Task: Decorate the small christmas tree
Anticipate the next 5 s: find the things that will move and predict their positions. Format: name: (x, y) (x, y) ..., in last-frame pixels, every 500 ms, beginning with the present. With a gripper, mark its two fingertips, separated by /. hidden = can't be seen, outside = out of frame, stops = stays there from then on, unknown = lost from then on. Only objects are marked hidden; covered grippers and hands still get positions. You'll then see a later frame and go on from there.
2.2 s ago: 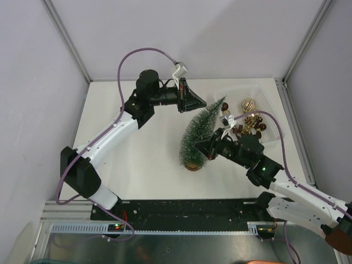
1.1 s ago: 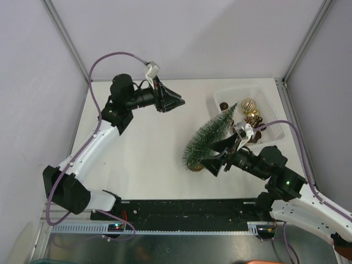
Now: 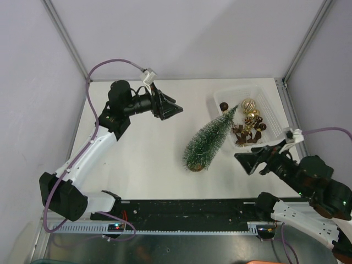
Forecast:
small green Christmas tree: (209, 141) (209, 141) (209, 141) (209, 141) (210, 143) (211, 145) (209, 141) (197, 137) (180, 136) (175, 138) (174, 139)
robot's left gripper: (176, 101)/(183, 108) (180, 106)/(186, 116) (193, 115)/(196, 125) (185, 103)/(189, 111) (185, 114)/(189, 120) (196, 127)/(198, 133) (202, 140)/(202, 141) (187, 136)/(187, 136) (171, 146)/(171, 146) (166, 144)/(168, 155) (160, 140)/(164, 154)
robot's right gripper: (234, 153)/(250, 148) (249, 140)/(266, 141) (233, 158)/(247, 158) (242, 137)/(259, 143) (211, 157)/(225, 155) (203, 164)/(215, 159) (209, 152)/(222, 152) (191, 150)/(203, 149) (183, 143)/(195, 139) (181, 145)/(194, 139) (192, 148)/(206, 141)

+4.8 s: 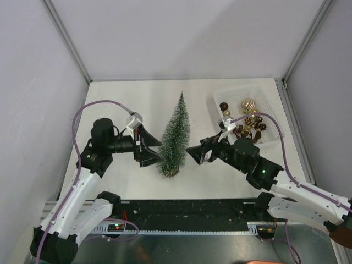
brown ribbon garland with gold berries: (247, 135) (247, 135) (247, 135) (247, 135) (246, 134) (235, 123) (235, 131) (235, 131) (235, 131) (235, 128) (235, 131)
large striped gold bauble: (249, 104) hidden hidden (249, 104) (248, 104) (244, 103) (240, 105) hidden hidden (242, 104) (242, 104)
robot's left gripper: (162, 144)/(165, 157) (149, 123)/(159, 137) (133, 114)/(150, 122) (126, 114)/(143, 120) (122, 114)/(140, 118) (119, 114)/(137, 118) (119, 115)/(138, 121) (124, 117)/(141, 122) stops
robot's right gripper: (187, 149)/(200, 141) (219, 118)/(237, 120) (238, 107)/(253, 113) (247, 117)/(261, 122) (248, 125)/(253, 127) (243, 107)/(246, 108) (247, 108)/(255, 110) (231, 130)/(244, 132) (235, 129)/(238, 129) (245, 112)/(245, 112) (247, 108)/(247, 108)

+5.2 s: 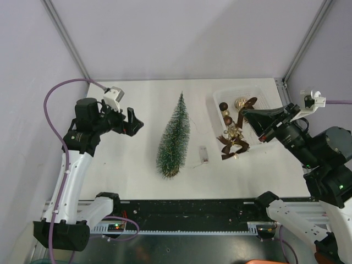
brown ribbon garland with gold berries: (235, 132) (219, 135) (180, 139) (159, 131) (163, 123) (167, 122) (169, 133) (168, 144) stops
small pine cone: (248, 118) hidden hidden (248, 118) hidden hidden (248, 118) (248, 118) hidden (233, 129) (233, 129)
robot's left gripper: (126, 117)/(143, 123) (130, 117)/(145, 125) (133, 118)/(147, 127) (131, 118)/(145, 130) (137, 121)/(148, 136) (141, 128)/(150, 141) (141, 129)/(150, 140) (141, 129)/(150, 140) (141, 128)/(150, 139) (132, 110)/(146, 123) (122, 104)/(138, 109)
robot's right gripper: (242, 109)/(242, 109) (228, 113)/(228, 113) (172, 126)/(172, 126) (169, 112)/(169, 112) (181, 108)/(181, 108) (189, 115)/(189, 115) (202, 121)/(202, 121) (197, 124)/(200, 123) (207, 120)/(213, 119) (241, 104)/(255, 110) (232, 116)/(246, 122)

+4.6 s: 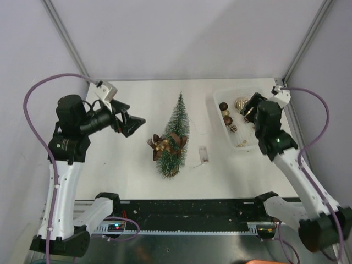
copper-brown ball ornament: (228, 120) (228, 120) (229, 122) (229, 123) (221, 108) (209, 97) (227, 110) (241, 122) (247, 127) (251, 130) (250, 130)
robot's left gripper: (131, 106)/(145, 119) (121, 104)/(137, 109) (121, 114)/(137, 118) (120, 116)/(136, 120) (123, 119)/(138, 125) (130, 120)/(143, 127) (130, 120)/(142, 129) (129, 121)/(142, 130) stops
robot's right gripper: (246, 104)/(260, 111) (231, 117)/(244, 123) (226, 118)/(236, 122) (225, 120)/(233, 123) (233, 98)/(242, 101) (205, 93)/(210, 91) (232, 96)/(241, 99) (238, 117)/(247, 120) (235, 121)/(249, 125) (243, 121)/(256, 125) (246, 126)/(258, 128)

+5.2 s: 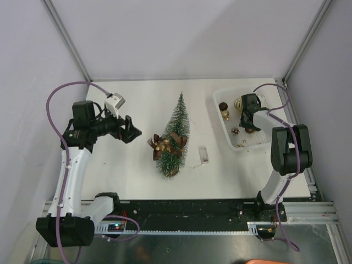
copper-brown ball ornament: (250, 129) (243, 121) (214, 95) (196, 83) (190, 83) (184, 85) (184, 86) (185, 88) stops
robot's left gripper: (127, 122)/(141, 131) (128, 123)/(141, 132) (134, 110)/(146, 122) (155, 112)/(163, 127) (162, 101)/(169, 116) (169, 104)/(175, 119) (170, 105)/(175, 119) (170, 109)/(175, 120) (171, 109)/(175, 119) (171, 111)/(174, 118) (172, 115)/(173, 116)
robot's right gripper: (247, 126)/(256, 128) (240, 117)/(249, 119) (211, 80)/(217, 81) (195, 80)/(197, 79) (191, 80)/(193, 79) (184, 83)/(186, 81) (183, 85)/(185, 83) (185, 85)/(188, 83) stops

